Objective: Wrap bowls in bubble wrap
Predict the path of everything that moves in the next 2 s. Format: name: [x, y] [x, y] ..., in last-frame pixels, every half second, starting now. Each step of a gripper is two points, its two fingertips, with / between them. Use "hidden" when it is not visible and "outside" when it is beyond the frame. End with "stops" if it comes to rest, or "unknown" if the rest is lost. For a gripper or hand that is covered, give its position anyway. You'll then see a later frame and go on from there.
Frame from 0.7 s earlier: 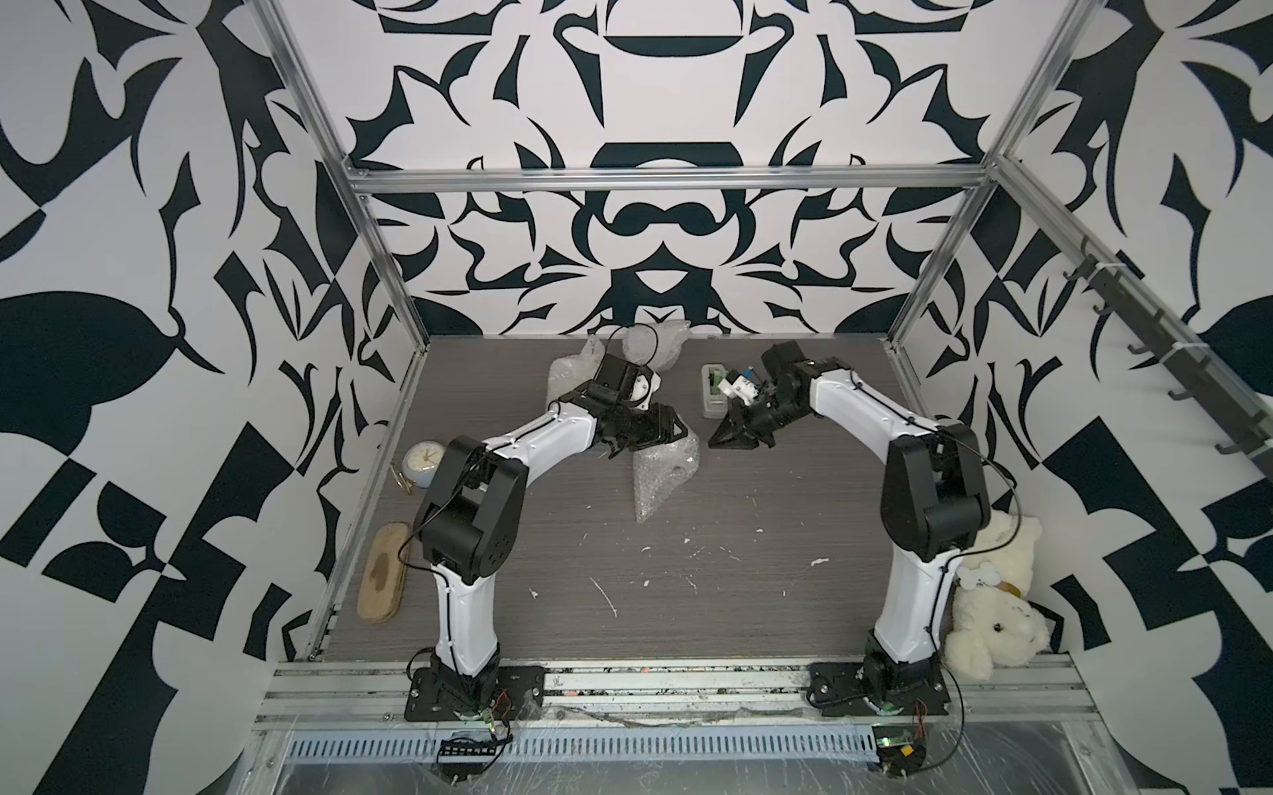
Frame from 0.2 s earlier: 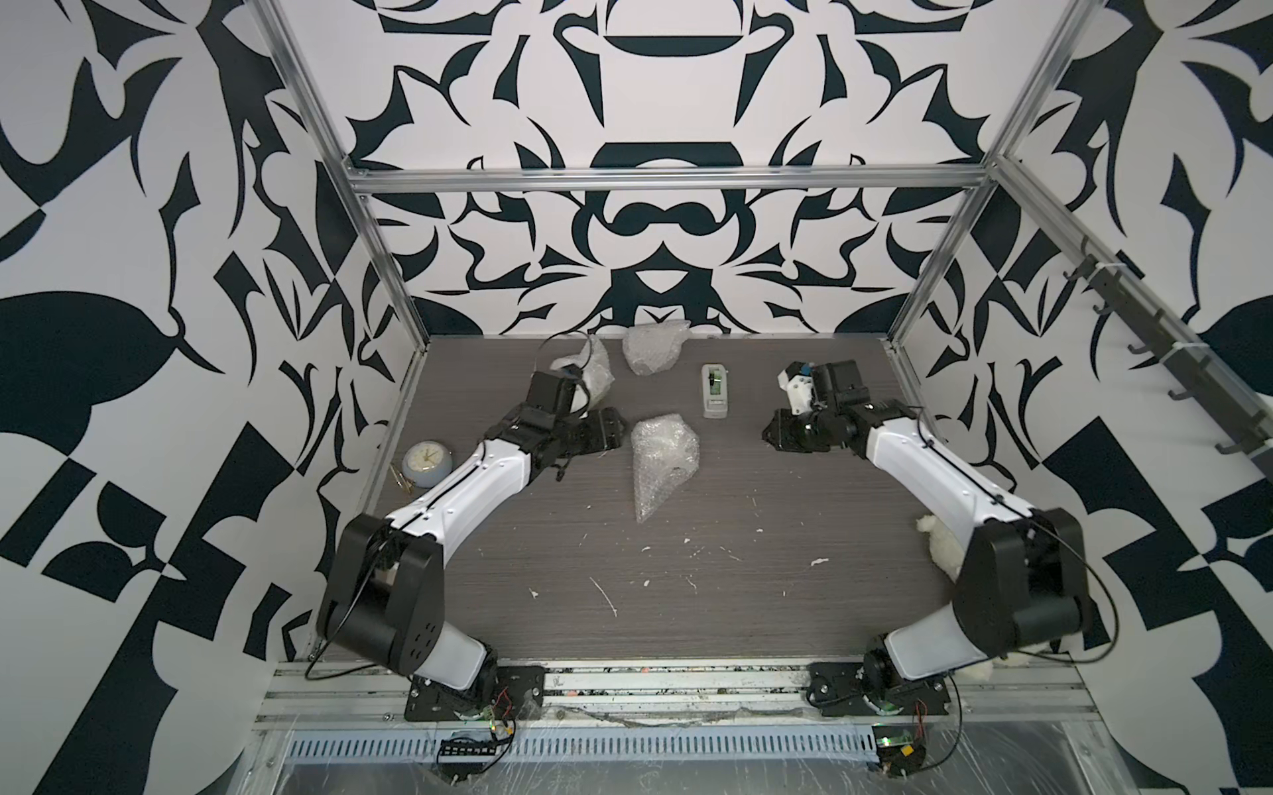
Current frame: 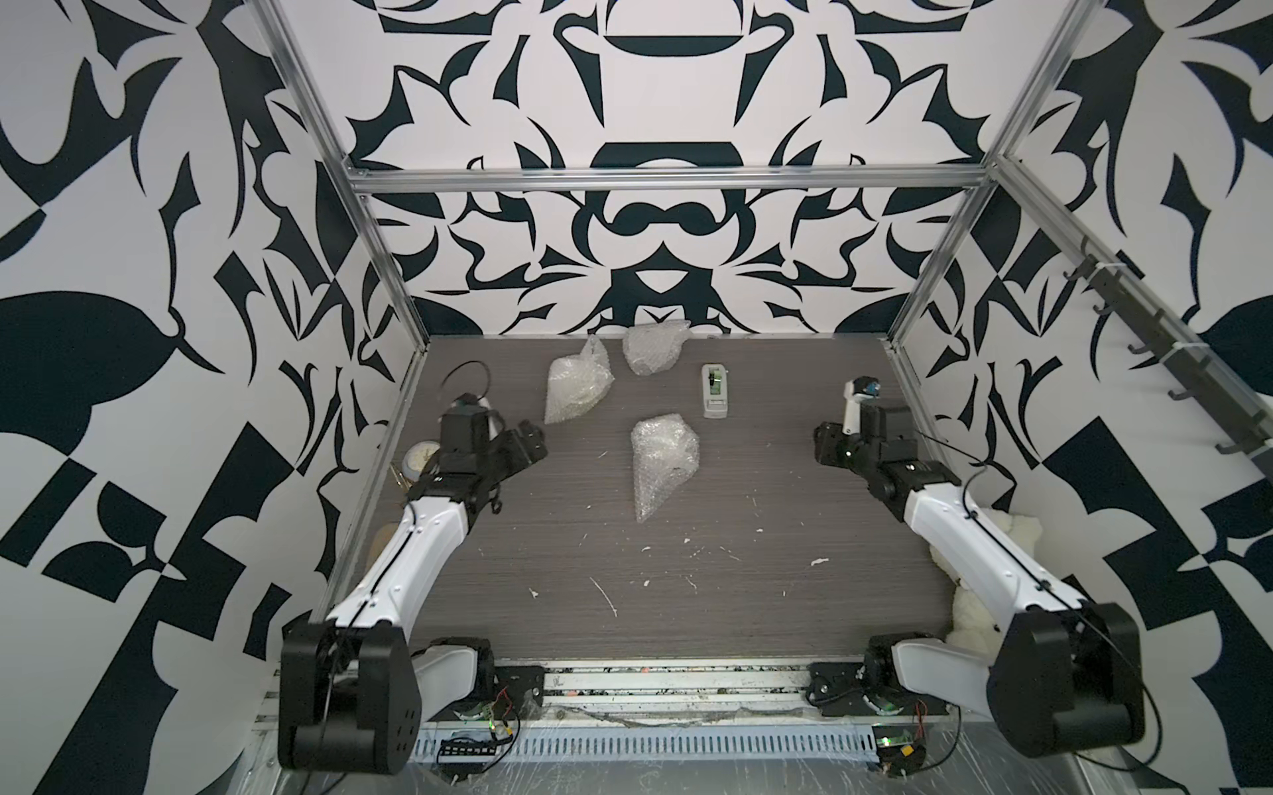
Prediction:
left gripper: [547, 453]/[535, 427] [479, 482]/[461, 462] [481, 492]/[461, 472] [500, 483]/[486, 456] [515, 475]/[505, 443]
right gripper: [815, 457]/[815, 431] [841, 481]/[851, 454] [835, 502]/[848, 472] [822, 495]/[831, 464] [812, 489]/[818, 457]

